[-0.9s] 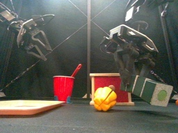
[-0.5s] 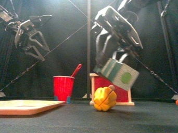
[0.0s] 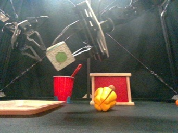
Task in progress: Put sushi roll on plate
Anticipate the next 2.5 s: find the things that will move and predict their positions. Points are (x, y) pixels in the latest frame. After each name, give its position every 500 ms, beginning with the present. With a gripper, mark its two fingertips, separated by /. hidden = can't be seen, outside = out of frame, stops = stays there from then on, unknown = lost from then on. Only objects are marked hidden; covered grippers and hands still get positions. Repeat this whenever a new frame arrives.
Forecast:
green toy sushi roll: (61, 56) (27, 56) (22, 78) (26, 88) (27, 94) (27, 98)
left gripper: (46, 50)/(41, 61) (46, 52)/(39, 61) (45, 52)/(37, 61) stops
right gripper: (50, 48)/(66, 59) (24, 46)/(39, 60) (23, 68)/(32, 83) (28, 77)/(35, 93) (29, 81)/(44, 98) (30, 83)/(51, 101)

